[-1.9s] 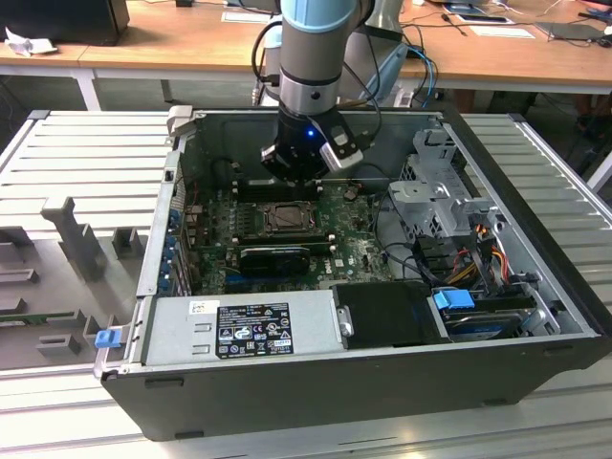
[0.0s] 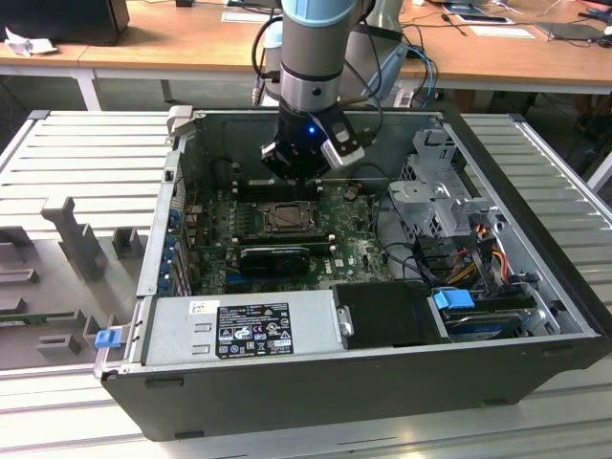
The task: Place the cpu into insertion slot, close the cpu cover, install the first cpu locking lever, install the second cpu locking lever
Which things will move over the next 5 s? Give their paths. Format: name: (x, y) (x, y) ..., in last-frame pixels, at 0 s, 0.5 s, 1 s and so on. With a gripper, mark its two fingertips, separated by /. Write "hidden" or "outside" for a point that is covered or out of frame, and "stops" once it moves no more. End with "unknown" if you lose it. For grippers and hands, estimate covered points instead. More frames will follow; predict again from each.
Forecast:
gripper: (299, 196)/(298, 196) (299, 197)/(299, 197) (299, 197)/(299, 197) (299, 199)/(299, 199) (299, 197)/(299, 197) (300, 192)/(300, 192) (300, 195)/(300, 195) (301, 201)/(301, 201) (302, 198)/(302, 198) (303, 210)/(303, 210) (303, 221)/(302, 221)

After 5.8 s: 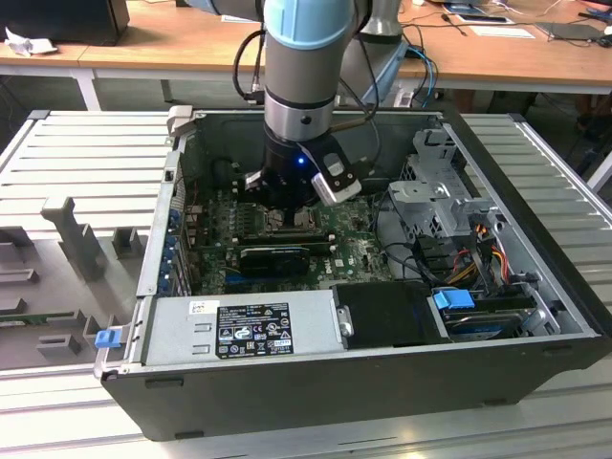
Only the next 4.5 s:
gripper: (288, 225)/(288, 225) (278, 229)/(277, 229) (275, 233)/(275, 233) (273, 235)/(272, 235) (270, 235)/(270, 235) (266, 234)/(266, 234) stops

